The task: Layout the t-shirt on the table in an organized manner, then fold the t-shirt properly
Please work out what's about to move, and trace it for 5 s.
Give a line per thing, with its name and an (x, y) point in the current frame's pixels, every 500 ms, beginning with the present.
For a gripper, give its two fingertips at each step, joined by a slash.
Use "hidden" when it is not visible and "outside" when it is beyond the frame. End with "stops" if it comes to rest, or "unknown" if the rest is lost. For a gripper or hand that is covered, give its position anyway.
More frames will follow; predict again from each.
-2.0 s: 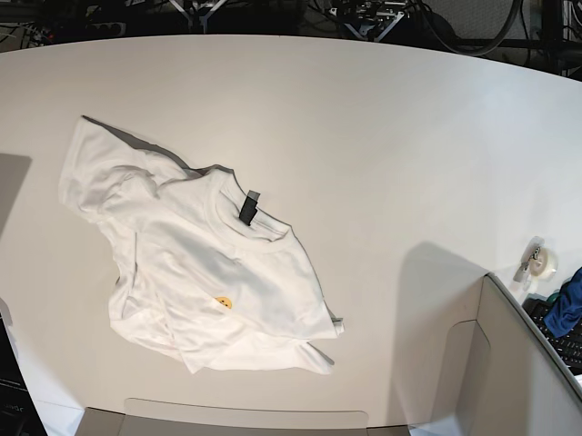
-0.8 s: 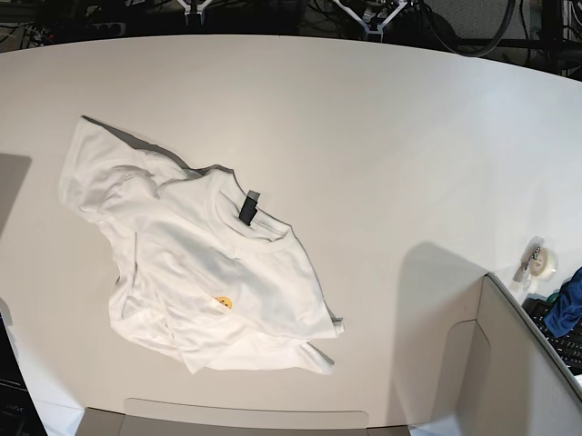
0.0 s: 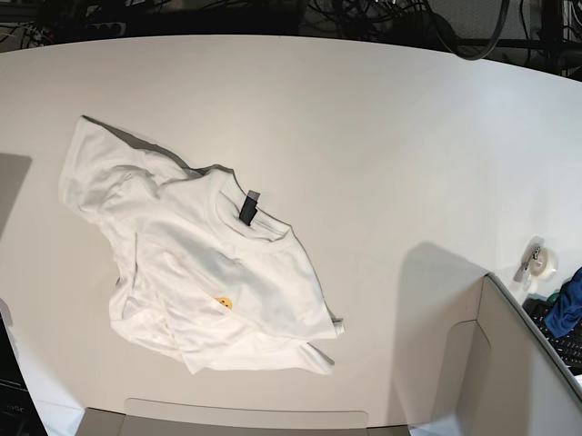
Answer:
robot's left gripper: outside outside outside (356, 49)/(355, 48) (376, 107)/(359, 99) (379, 165)/(362, 161) (387, 193)/(371, 190) stops
robot's right gripper: outside outside (137, 63)/(137, 63) (113, 133)/(104, 136) (119, 145)/(108, 152) (126, 152)/(115, 158) (127, 129)/(117, 136) (158, 148)/(148, 157) (169, 153)/(149, 171) (161, 152)/(140, 174) (150, 157)/(144, 164)

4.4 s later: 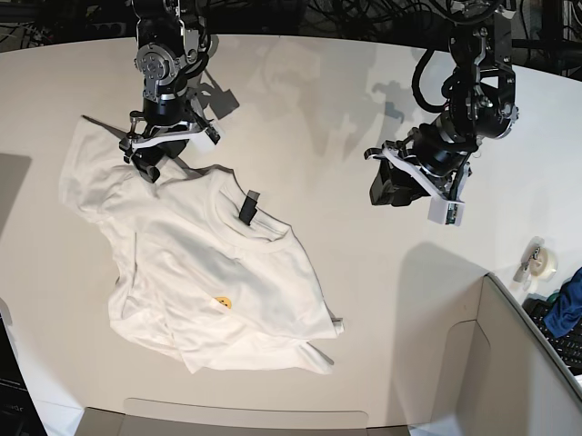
white printed t-shirt: (198, 262) (198, 261) (198, 260) (197, 259) (197, 258) (197, 258) (197, 258) (197, 258) (202, 256) (238, 255) (304, 258)
robot's left gripper: (387, 193)/(371, 190) (387, 193)/(371, 190) (389, 213)/(374, 216) (351, 231)/(341, 244) (321, 242)/(309, 255) (313, 249)/(301, 262) (298, 254)/(286, 267) (285, 251)/(272, 264) (279, 254)/(279, 255) (342, 273)/(341, 274) (455, 275)/(455, 276)
robot's right gripper: (163, 150)/(142, 171) (154, 157)/(137, 175) (148, 149)/(147, 150) (147, 146)/(146, 147) (145, 144)/(144, 146) (145, 143)/(144, 144) (145, 143)/(144, 144) (145, 143)/(144, 144) (145, 143)/(144, 144) (167, 164)/(166, 165) (267, 166)/(267, 167)

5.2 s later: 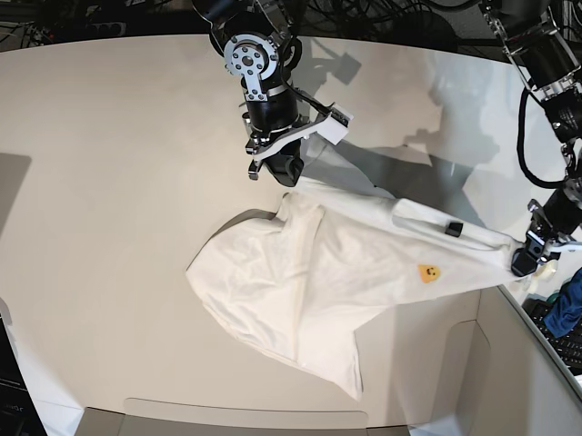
white printed t-shirt: (331, 259) (369, 277) (407, 295) (446, 313) (476, 313) (467, 312) (387, 304) (370, 280) (352, 255) (355, 241) (379, 248)
robot's left gripper: (506, 275)/(506, 275) (528, 278)/(528, 279) (557, 320)/(557, 321) outside outside outside outside (207, 376)/(206, 376) (260, 415)/(259, 415) (312, 430)/(311, 431) (366, 433)/(365, 434)
robot's right gripper: (284, 179)/(284, 180) (272, 192)/(271, 193) (245, 261)/(244, 262) (315, 309)/(314, 310) (373, 363)/(372, 364) (370, 398)/(369, 399) (198, 219)/(197, 220) (183, 98)/(181, 99) (172, 120)/(170, 121) (315, 110)/(314, 111) (401, 153)/(400, 155)

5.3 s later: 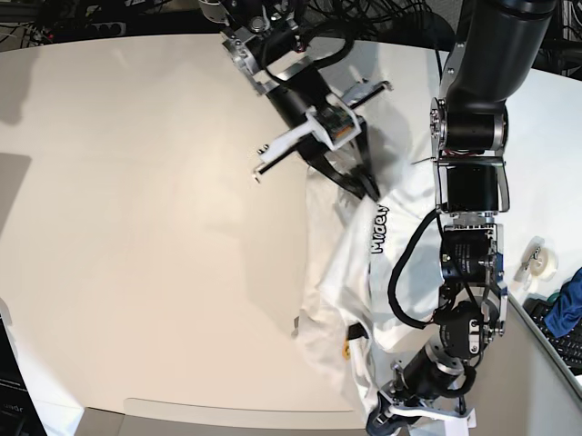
white printed t-shirt: (391, 259) (360, 243) (329, 226) (304, 213) (302, 212) (301, 212) (301, 212) (301, 212) (301, 212) (299, 211) (289, 205)
robot's left gripper: (368, 434)/(367, 434) (292, 402)/(291, 403) (217, 342)/(216, 343) (205, 345)/(202, 345) (112, 295)/(86, 291) (188, 304)/(164, 297) (261, 245)/(240, 241) (370, 197)/(370, 197) (409, 132)/(408, 132) (419, 122)/(419, 122) (443, 111)/(443, 111)
robot's right gripper: (374, 188)/(372, 189) (227, 126)/(225, 126) (116, 119)/(115, 119) (123, 106)/(121, 106) (135, 104)/(133, 104) (126, 110)/(124, 109) (81, 110)/(57, 102) (171, 208)/(171, 208) (182, 237)/(182, 237) (165, 248)/(165, 248) (110, 257)/(110, 257)

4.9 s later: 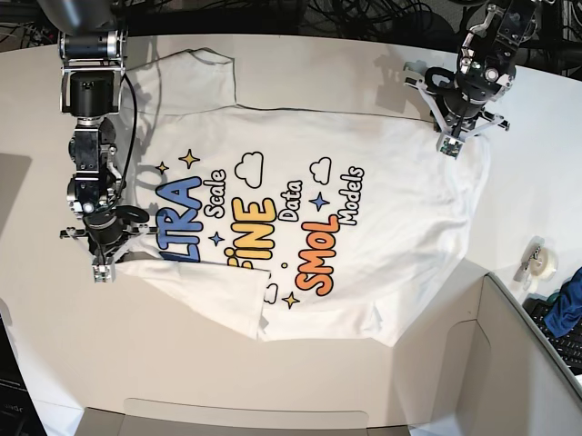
white printed t-shirt: (290, 205) (283, 202) (277, 200) stops
robot's left gripper: (436, 113)/(436, 113) (455, 104)/(455, 104) (446, 100)/(446, 100) (461, 158)/(461, 158) (467, 155)/(467, 155) (471, 150)/(470, 150) (471, 149)/(470, 149) (477, 160)/(459, 157) (538, 153)/(526, 164) (513, 112)/(510, 126) (494, 125)/(492, 138)
robot's right gripper: (125, 252)/(125, 252) (84, 283)/(84, 283) (103, 275)/(103, 275) (198, 216)/(198, 216) (149, 112)/(149, 112) (135, 92)/(135, 92) (92, 79)/(92, 79) (80, 83)/(76, 82) (99, 78)/(86, 75) (104, 75)/(92, 72) (109, 76)/(96, 72)

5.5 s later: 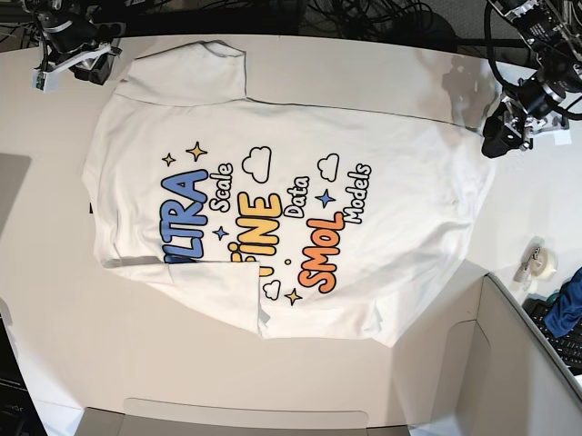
white printed t-shirt: (277, 200) (277, 200) (277, 200) (277, 200) (277, 200) (277, 200) (277, 200) (277, 200) (277, 200) (275, 194) (271, 186)
robot's left gripper: (487, 138)/(486, 152) (484, 128)/(484, 143) (482, 137)/(483, 152) (482, 151)/(484, 167) (487, 161)/(489, 177) (488, 164)/(488, 165) (487, 158)/(487, 159) (487, 158)/(487, 159) (487, 158)/(487, 159) (490, 150)/(490, 151) (495, 130)/(495, 131)
robot's right gripper: (108, 76)/(96, 72) (108, 76)/(96, 72) (108, 76)/(96, 72) (108, 75)/(96, 71) (108, 75)/(96, 71) (109, 77)/(97, 73) (122, 102)/(109, 95) (112, 106)/(99, 94) (136, 119)/(124, 107) (124, 104)/(124, 103) (108, 84)/(107, 84)

